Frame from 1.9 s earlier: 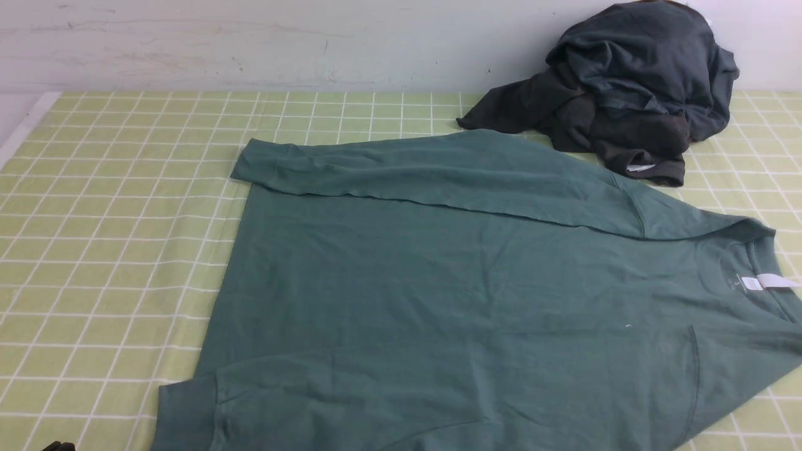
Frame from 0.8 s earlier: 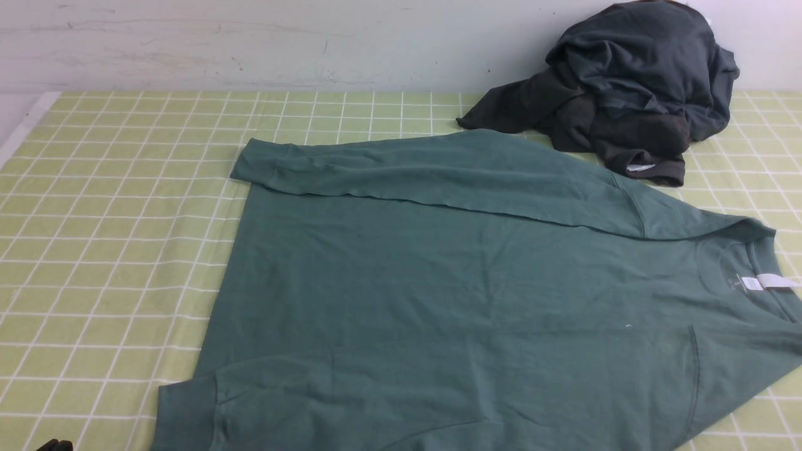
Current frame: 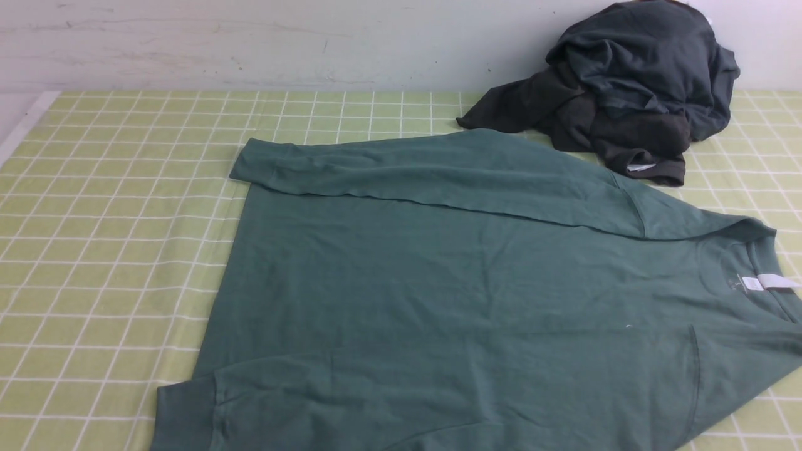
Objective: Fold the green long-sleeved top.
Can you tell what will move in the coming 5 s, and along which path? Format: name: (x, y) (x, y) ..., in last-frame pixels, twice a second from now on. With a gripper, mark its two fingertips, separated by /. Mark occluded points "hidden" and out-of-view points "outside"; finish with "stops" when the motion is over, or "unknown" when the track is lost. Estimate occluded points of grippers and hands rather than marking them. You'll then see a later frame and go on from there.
robot's left gripper: outside outside (151, 391)/(159, 391) (156, 404)/(183, 403) (198, 280)/(200, 280) (228, 206)/(231, 206) (219, 156)/(246, 156) (253, 161)/(255, 161) (220, 144)/(221, 144) (165, 313)/(195, 321) outside
robot's right gripper: outside outside (747, 404)/(748, 404) (696, 378)/(696, 378) (695, 378)/(696, 377) (697, 376)/(697, 375) (701, 368)/(701, 367) (707, 348)/(708, 348) (706, 353)/(707, 353) (693, 357)/(694, 357) (677, 358)/(678, 358)

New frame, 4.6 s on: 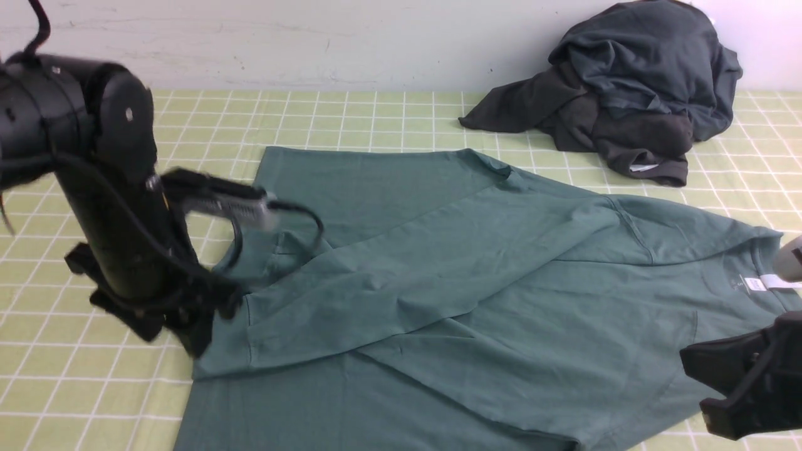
green long-sleeved top: (469, 308) (469, 308) (469, 308) (469, 308) (469, 308) (475, 275) (474, 229) (470, 216) stops
robot's left gripper: (162, 335)/(200, 349) outside (207, 450)/(207, 450) outside outside (200, 382)/(200, 382) (235, 158)/(236, 158) (258, 139)/(277, 143) (295, 174)/(310, 177) (236, 220)/(236, 220) (122, 300)/(122, 300)
robot's right gripper: (691, 360)/(691, 360) (675, 359)/(676, 359) (666, 353)/(667, 353) (693, 421)/(696, 383) (690, 415)/(689, 397) (688, 368)/(688, 367) (643, 177)/(643, 176) (619, 164)/(629, 158) (578, 183)/(580, 182) (755, 199)/(757, 199) (738, 247)/(789, 261)

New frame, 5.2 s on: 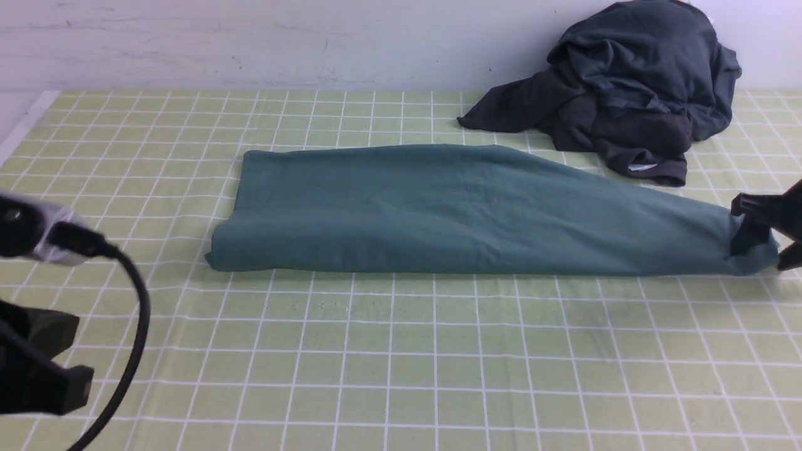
green long-sleeved top: (469, 215) (463, 207) (457, 199) (439, 206) (422, 220) stops
robot's left gripper: (67, 328)/(67, 328) (60, 419)/(61, 419) (79, 380)/(79, 380) (82, 377)/(83, 377) stops
robot's right gripper: (735, 256)/(775, 268) (773, 243)/(776, 243) (702, 35)/(706, 36) (365, 97)/(374, 96) (336, 135)/(352, 131) (301, 231)/(301, 230) outside (734, 132)/(734, 132) outside outside outside

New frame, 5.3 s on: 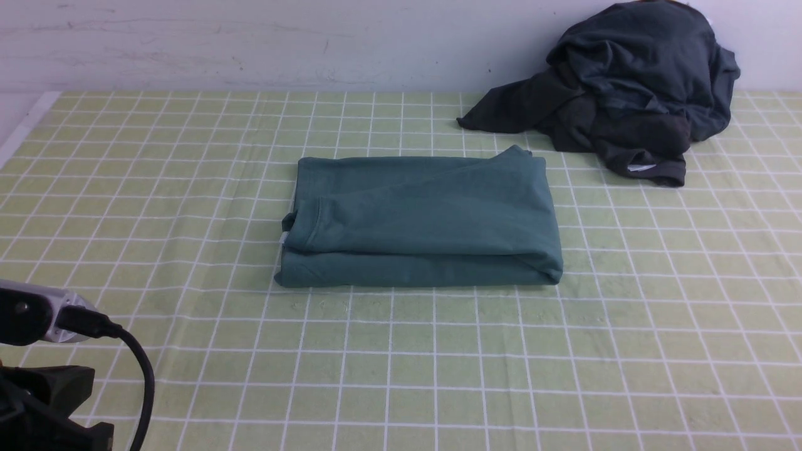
robot's left gripper: (84, 381)/(84, 381) (84, 382)/(84, 382) (50, 427)/(51, 428) outside outside outside stops

